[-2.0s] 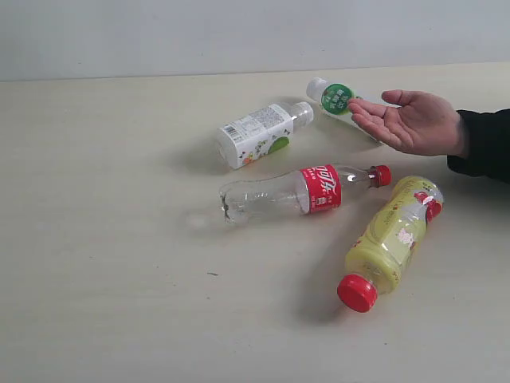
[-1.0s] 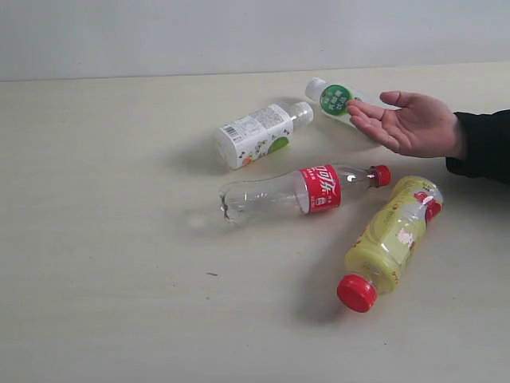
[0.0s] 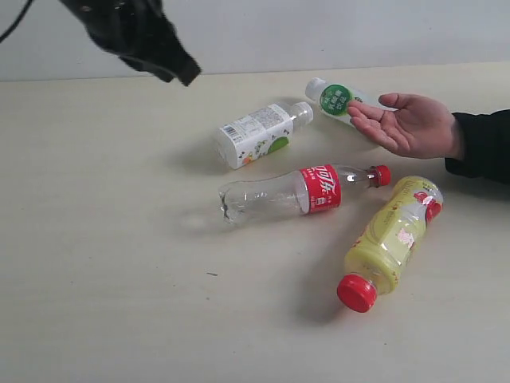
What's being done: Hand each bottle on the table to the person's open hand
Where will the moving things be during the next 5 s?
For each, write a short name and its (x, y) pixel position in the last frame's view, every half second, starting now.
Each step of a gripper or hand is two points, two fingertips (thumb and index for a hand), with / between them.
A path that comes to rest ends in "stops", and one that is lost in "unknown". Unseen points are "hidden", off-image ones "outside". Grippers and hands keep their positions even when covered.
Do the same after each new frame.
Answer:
clear cola bottle with red label: (301, 192) (301, 192) (301, 192) (302, 193) (304, 190) (311, 171) (348, 155) (386, 116) (414, 56) (397, 89) (392, 105)
robot's left gripper: (179, 70)/(188, 78) (269, 126)/(291, 165) (278, 175)/(291, 219) (276, 198)/(288, 240) (274, 212)/(282, 238) (270, 187)/(280, 213) (284, 168)/(306, 193) (377, 143)/(426, 157) (432, 98)/(481, 85) (417, 148)/(454, 132) (423, 152)/(458, 135)

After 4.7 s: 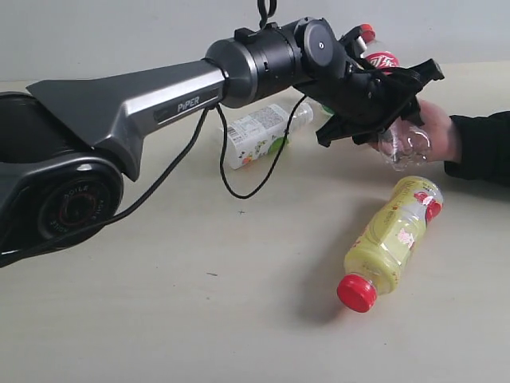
clear cola bottle with red label: (390, 102) (393, 107) (396, 111) (399, 116) (403, 114) (407, 110) hidden hidden hidden hidden hidden
person's hand: (381, 102)/(348, 108) (381, 102)/(349, 108) (382, 103)/(350, 109) (382, 103)/(351, 109) (386, 101)/(355, 108) (390, 96)/(360, 105) outside outside outside (394, 67)/(368, 66) (373, 88)/(348, 85)
robot's left gripper: (416, 147)/(452, 130) (424, 149)/(459, 131) (413, 154)/(474, 122) (412, 157)/(475, 125) (394, 160)/(469, 130) (386, 138)/(471, 119) (375, 109)/(376, 109) (282, 153)/(283, 153) (275, 153)/(275, 153) (279, 144)/(279, 145) (282, 145)/(282, 145)

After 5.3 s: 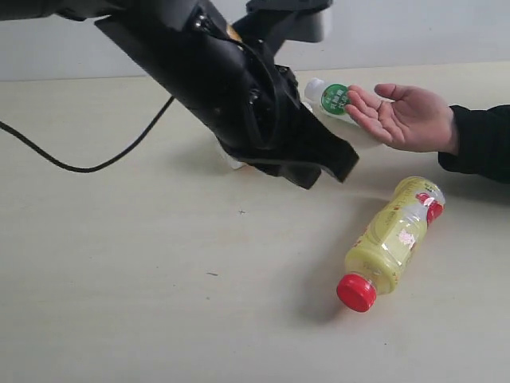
yellow bottle with red cap: (392, 241) (392, 241) (392, 241) (392, 241) (390, 242) (382, 230) (410, 172) (443, 104) (410, 75) (395, 89) (391, 106)
person's hand: (375, 89)/(350, 87) (375, 91)/(349, 90) (375, 93)/(347, 93) (373, 94)/(347, 94) (372, 94)/(347, 94) (371, 94)/(346, 95) (371, 95)/(345, 98) (371, 97)/(345, 103) (371, 98)/(344, 106) (373, 100)/(344, 109) (372, 103)/(343, 113)
robot's left gripper: (322, 191)/(322, 192) (385, 207)/(386, 207) (375, 203)/(452, 261) (367, 231)/(440, 293) (362, 250)/(425, 307) (357, 262)/(400, 302) (378, 200)/(438, 234) (436, 127)/(508, 133) (417, 103)/(473, 80) (418, 139)/(465, 115) (415, 143)/(460, 119)

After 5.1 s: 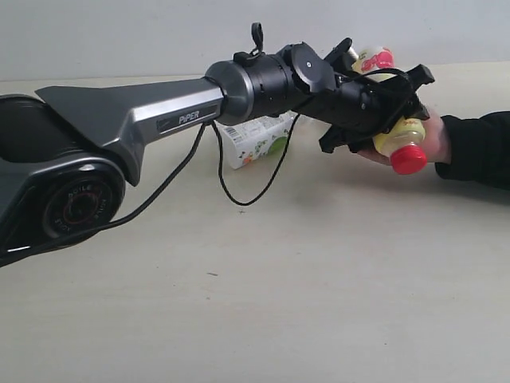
yellow bottle with red cap: (390, 109) (391, 117) (396, 117) (401, 117) (403, 117) hidden hidden hidden hidden hidden hidden
person's hand: (372, 104)/(343, 113) (372, 105)/(340, 117) (372, 105)/(335, 121) (373, 105)/(337, 121) (375, 105)/(343, 120) outside outside outside outside outside (394, 116)/(372, 122)
robot's left gripper: (417, 151)/(461, 124) (418, 160)/(474, 122) (423, 174)/(486, 139) (427, 186)/(494, 155) (424, 194)/(498, 171) (382, 192)/(416, 197) (291, 230)/(291, 230) (188, 168)/(188, 168) (189, 158)/(189, 158) (187, 146)/(188, 146) (197, 112)/(197, 112)

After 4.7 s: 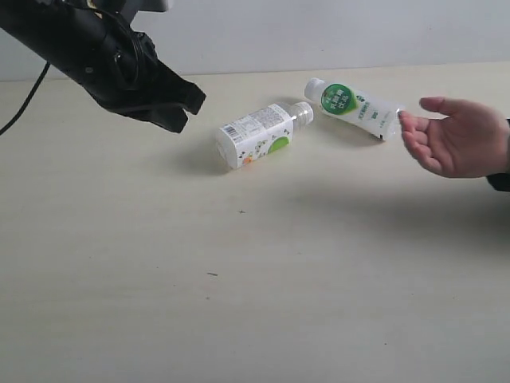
clear square bottle with white label: (261, 134) (261, 134) (261, 134) (261, 134) (261, 133) (288, 127) (335, 119) (381, 111) (402, 112) (406, 119) (410, 125)
person's hand: (421, 102)/(399, 113) (376, 124)/(354, 128) (380, 116)/(359, 119) (381, 114)/(360, 118) (380, 117)/(358, 122) (379, 118)/(356, 125) (378, 119)/(354, 127) (377, 119)/(351, 129) (377, 120)/(351, 131) (379, 122)/(353, 134) (381, 123)/(355, 136)
robot's left gripper: (191, 129)/(192, 129) (206, 98)/(206, 98) (244, 63)/(259, 72) (242, 105)/(281, 137) (245, 136)/(279, 167) (244, 134)/(270, 151) (258, 138)/(292, 153) (332, 148)/(384, 159) (437, 110)/(504, 97) (422, 160)/(479, 148) (416, 160)/(472, 147)

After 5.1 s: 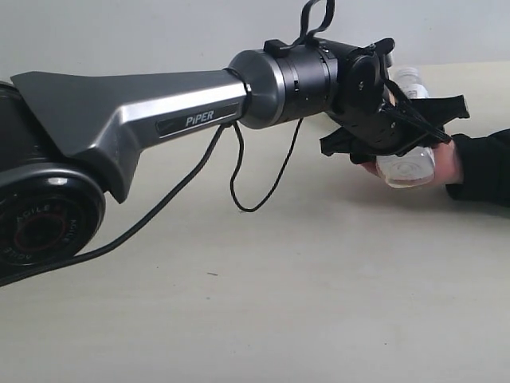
clear square bottle with white label: (406, 130) (400, 133) (400, 138) (402, 136) (442, 140) hidden hidden hidden hidden hidden hidden
person's hand: (381, 124)/(355, 137) (381, 124)/(355, 140) (382, 124)/(352, 144) (386, 120)/(353, 145) (426, 124)/(409, 147) outside (450, 108)/(438, 137) (400, 112)/(383, 129) (386, 115)/(367, 128) (384, 117)/(365, 128) (382, 120)/(362, 129)
robot's left gripper: (411, 166)/(467, 153) (404, 167)/(460, 154) (390, 170)/(478, 151) (390, 141)/(488, 130) (368, 159)/(412, 181) (330, 139)/(331, 140) (207, 41)/(207, 41) (157, 19)/(157, 19) (157, 26)/(157, 26) (153, 29)/(154, 29) (153, 33)/(154, 34)

